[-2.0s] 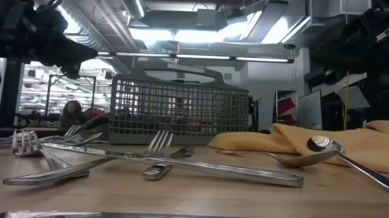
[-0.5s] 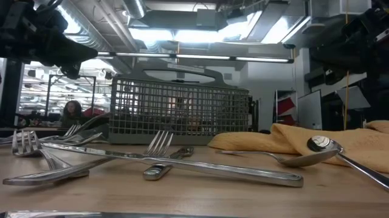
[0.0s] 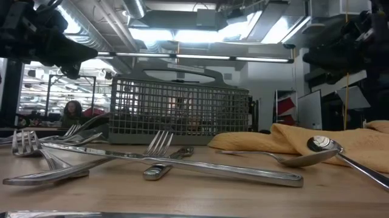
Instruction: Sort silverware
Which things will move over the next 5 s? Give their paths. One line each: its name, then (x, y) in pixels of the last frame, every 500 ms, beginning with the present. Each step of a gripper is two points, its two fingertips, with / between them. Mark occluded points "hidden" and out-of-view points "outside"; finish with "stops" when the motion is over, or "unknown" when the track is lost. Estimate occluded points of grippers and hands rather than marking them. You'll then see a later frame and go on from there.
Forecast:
silver spoon: hidden hidden hidden hidden hidden hidden hidden hidden hidden (264, 82) (244, 58)
robot's right gripper: (303, 60)/(302, 62) (296, 60)/(296, 61) (293, 59)/(294, 60) (300, 101)/(303, 100) (303, 135)/(304, 134) (299, 143)/(300, 141) (295, 146)/(296, 144) (289, 139)/(289, 139) (284, 119)/(284, 119) (259, 84)/(259, 84) (238, 44)/(238, 44)

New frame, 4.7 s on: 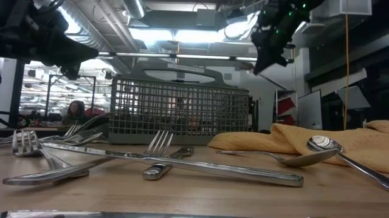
silver spoon: (261, 75) (232, 47) (204, 19) (199, 53) (196, 84) (190, 100) (187, 103) stops
robot's left gripper: (98, 55)/(98, 55) (95, 53)/(95, 53) (90, 64)/(90, 64) (90, 64)/(90, 64) (89, 66)/(89, 66) (86, 63)/(86, 63) (72, 67)/(72, 67) outside outside outside outside
robot's right gripper: (253, 70)/(253, 70) (221, 20)/(221, 20) (200, 2)/(200, 2) (191, 51)/(191, 51) (191, 77)/(192, 78) (191, 81)/(194, 83) (191, 79)/(194, 81) (190, 76)/(192, 79) (188, 72)/(190, 75) (190, 48)/(191, 52) (191, 46)/(192, 50)

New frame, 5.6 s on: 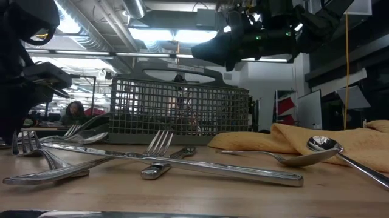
robot's left gripper: outside/(2, 153) outside outside outside outside outside outside outside outside outside outside

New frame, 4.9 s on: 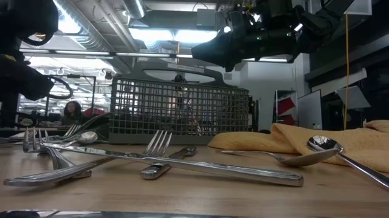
slim silver knife: (26, 139) (26, 139) (26, 139) (26, 139) (26, 139) (26, 139) (26, 139) (16, 130) (21, 122) (30, 114) (33, 112)
robot's left gripper: outside outside outside outside outside outside outside outside (27, 112)/(30, 109) (36, 111)/(39, 109) (40, 110)/(44, 108)
robot's right gripper: (192, 52)/(192, 56) (192, 52)/(192, 55) (191, 52)/(192, 55) (191, 52)/(192, 55) (191, 52)/(192, 55) (191, 52)/(192, 55) (191, 52)/(192, 55) (192, 50)/(193, 54) (193, 46)/(194, 50) (191, 36)/(191, 41) (150, 35)/(152, 43)

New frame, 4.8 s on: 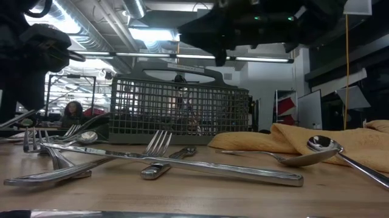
slim silver knife: (32, 113) (36, 111) (40, 110) (41, 109) (41, 109) (42, 117) (44, 129) (45, 142) (46, 147) stops
robot's left gripper: (37, 111)/(41, 109) (45, 108)/(48, 106) (49, 107)/(51, 105) (52, 105)/(54, 103) (52, 105)/(54, 103) (55, 105)/(57, 103) (54, 111)/(56, 109) (55, 111)/(57, 109) (37, 113)/(35, 110) (14, 143)/(9, 142) (18, 141)/(15, 139)
robot's right gripper: (173, 33)/(175, 40) (116, 48)/(121, 57) (93, 68)/(100, 76) (95, 76)/(102, 84) (92, 78)/(100, 86) (66, 67)/(74, 76) (74, 84)/(83, 92) (66, 98)/(75, 106) (44, 112)/(54, 120) (48, 116)/(58, 124) (50, 109)/(59, 116)

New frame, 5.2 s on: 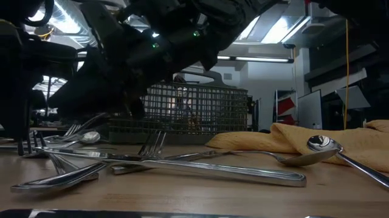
silver fork: (54, 158) (63, 156) (65, 142) (66, 127) (74, 96) (105, 50) (140, 44) (157, 66) (162, 105) stops
silver fork: (96, 167) (90, 164) (88, 161) stops
robot's left gripper: (19, 141)/(17, 139) (20, 138)/(20, 138) (20, 136)/(20, 136) (23, 96)/(23, 96) (49, 52)/(49, 52) (91, 21)/(91, 21) (128, 6)/(128, 6) (140, 30)/(140, 30) (146, 44)/(148, 45) (107, 36)/(107, 31) (69, 77)/(66, 72)
robot's right gripper: (51, 103)/(60, 111) (55, 103)/(64, 111) (83, 94)/(89, 99) (123, 110)/(127, 113) (163, 113)/(165, 114) (205, 97)/(205, 96) (230, 92)/(228, 91) (231, 92)/(229, 91) (231, 93)/(229, 91) (228, 101)/(226, 100) (228, 123)/(226, 121)

